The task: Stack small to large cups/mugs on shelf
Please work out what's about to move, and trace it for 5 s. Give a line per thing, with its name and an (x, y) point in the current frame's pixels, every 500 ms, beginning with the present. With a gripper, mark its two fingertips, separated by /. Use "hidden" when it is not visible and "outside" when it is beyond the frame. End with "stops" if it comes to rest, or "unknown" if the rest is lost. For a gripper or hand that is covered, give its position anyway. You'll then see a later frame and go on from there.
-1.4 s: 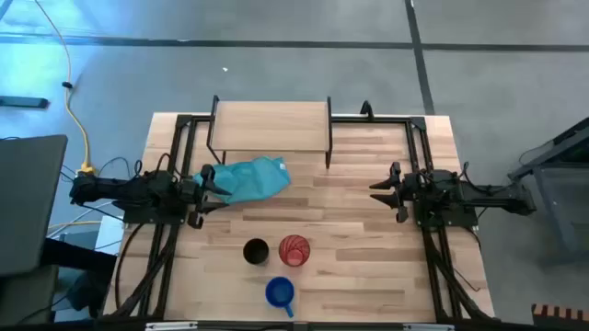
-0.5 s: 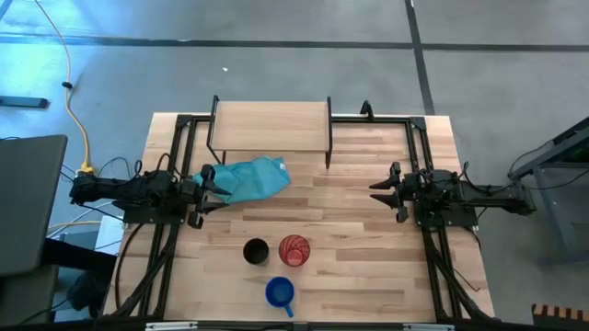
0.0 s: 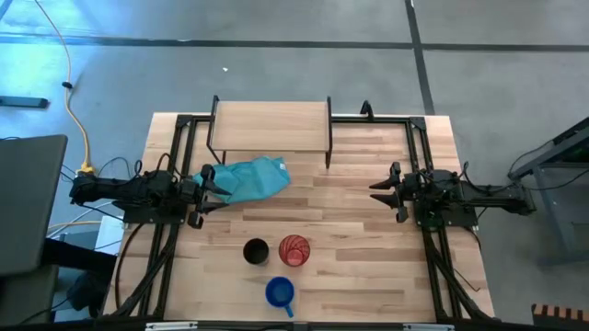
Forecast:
robot's left gripper: (232, 196)/(229, 205) (232, 196)/(229, 205) (232, 190)/(231, 199) (228, 185)/(224, 191) (227, 185)/(223, 189) (231, 200)/(227, 204) (227, 189)/(222, 194) (227, 188)/(223, 193) (231, 193)/(227, 198) (233, 197)/(231, 202) (234, 197)/(231, 202)
robot's right gripper: (369, 195)/(369, 188) (369, 195)/(369, 188) (370, 192)/(369, 187) (374, 183)/(371, 181) (371, 182)/(370, 179) (379, 189)/(376, 182) (347, 190)/(347, 184) (326, 197)/(326, 190) (322, 189)/(322, 182) (315, 220)/(315, 214) (304, 238)/(303, 232)

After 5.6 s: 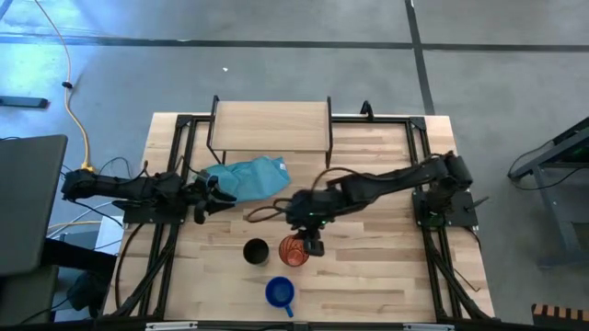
red translucent cup: (294, 250) (294, 250) (294, 250) (294, 243) (296, 223) (307, 177) (308, 152) (307, 133) (306, 115) (308, 111) (310, 110)
robot's right gripper: (293, 238)/(292, 230) (293, 235)/(293, 227) (292, 244)/(292, 237) (296, 236)/(296, 235) (296, 214)/(296, 214) (312, 159)/(312, 159) (315, 120)/(315, 120) (322, 99)/(322, 99) stops

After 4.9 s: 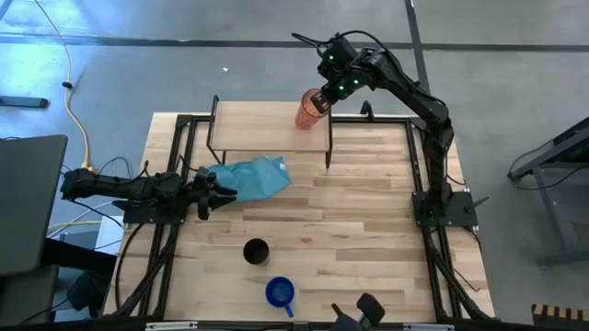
robot's right gripper: (322, 99)/(322, 99) (322, 100)/(322, 100) (322, 100)/(322, 100) (321, 100)/(321, 100) (321, 101)/(321, 101) (319, 102)/(323, 100) (317, 102)/(321, 99) (317, 101)/(322, 98) (314, 103)/(319, 99) (312, 98)/(317, 95) (309, 95)/(314, 92)

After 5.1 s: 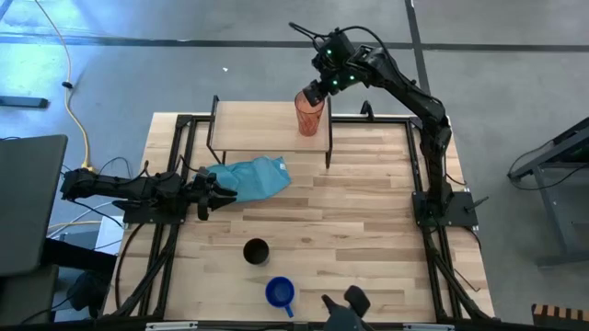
dark grey cup: (256, 252) (256, 252) (256, 252) (256, 252) (256, 252) (256, 252) (256, 252) (256, 252) (256, 252) (254, 249) (258, 208)
robot's left gripper: (237, 194)/(236, 199) (237, 199)/(236, 203) (233, 213)/(230, 214) (231, 218)/(227, 220) (252, 227)/(250, 233) (254, 234)/(252, 242) (252, 233)/(252, 242) (254, 235)/(255, 244) (255, 236)/(255, 242) (254, 235)/(254, 236) (256, 205)/(256, 205)
robot's right gripper: (308, 94)/(313, 91) (311, 86)/(316, 82) (331, 80)/(334, 74) (361, 145)/(358, 138) (359, 170)/(355, 163) (354, 199)/(352, 191) (344, 216)/(344, 209) (335, 218)/(335, 210) (332, 217)/(332, 209) stops

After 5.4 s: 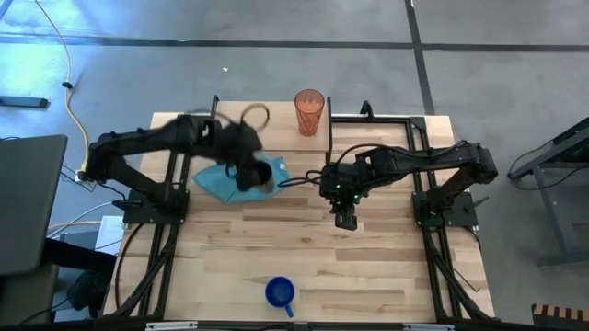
dark grey cup: (260, 176) (264, 131) (265, 118) (267, 118) (266, 117) (265, 117) (264, 116) (265, 117) (267, 121) stops
robot's left gripper: (258, 160)/(258, 160) (259, 113)/(259, 113) (258, 103)/(258, 103) (261, 104)/(261, 104) (260, 103)/(260, 103) (259, 102)/(259, 102) (258, 101)/(258, 101) (259, 102)/(259, 103) (261, 106)/(262, 108) stops

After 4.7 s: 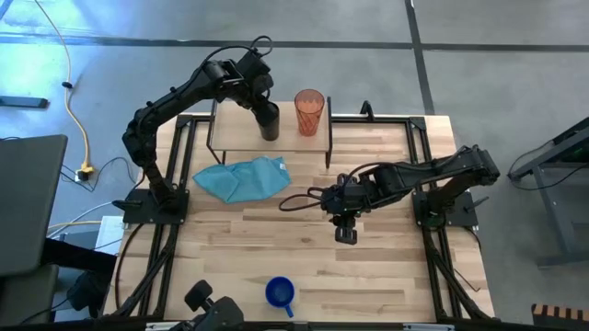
robot's left gripper: (264, 103)/(266, 105) (264, 103)/(266, 105) (262, 100)/(264, 102) (262, 100)/(264, 102) (262, 101)/(264, 103) (260, 98)/(262, 100) (261, 99)/(262, 101) (251, 90)/(253, 92) (228, 129)/(228, 131) (222, 189)/(222, 191) (239, 243)/(239, 245)
robot's right gripper: (330, 221)/(330, 213) (330, 221)/(330, 213) (330, 221)/(330, 213) (330, 221)/(330, 213) (330, 221)/(330, 213) (330, 222)/(331, 214) (330, 222)/(330, 214) (330, 221)/(330, 213) (325, 221)/(325, 213) (316, 223)/(315, 215) (322, 232)/(320, 224)

